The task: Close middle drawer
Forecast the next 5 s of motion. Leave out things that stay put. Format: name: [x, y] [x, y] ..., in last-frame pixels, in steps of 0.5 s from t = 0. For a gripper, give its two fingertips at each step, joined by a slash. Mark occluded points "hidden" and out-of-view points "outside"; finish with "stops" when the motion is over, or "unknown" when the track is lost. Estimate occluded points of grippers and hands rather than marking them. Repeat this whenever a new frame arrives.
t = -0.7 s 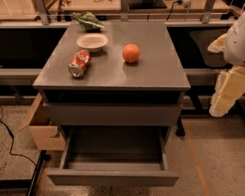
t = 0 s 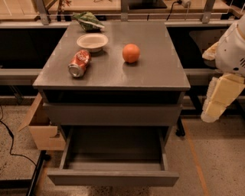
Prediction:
gray drawer: [114, 155] [114, 155] [114, 155] [114, 155] [114, 155] [114, 155] [114, 155] [114, 155] [114, 153] [114, 149] [114, 145]
robot gripper: [207, 120]/[204, 56] [183, 146]/[182, 103] [158, 173]/[161, 149] [146, 194]/[147, 192] [145, 194]/[146, 194] [145, 194]/[145, 194] [144, 194]/[145, 194] [144, 194]/[144, 193] [143, 193]/[141, 190] [141, 189]/[138, 186] [140, 185]/[137, 182]

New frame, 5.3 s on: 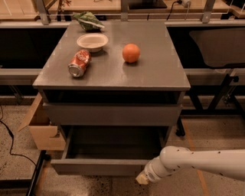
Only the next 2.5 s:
gray drawer: [114, 145] [114, 137] [114, 129] [114, 128] [114, 126] [114, 124]
robot gripper: [140, 183]/[137, 179] [142, 174]/[138, 171] [141, 164]/[137, 160] [142, 160]/[139, 157] [143, 156]/[140, 153] [144, 154]/[141, 150]

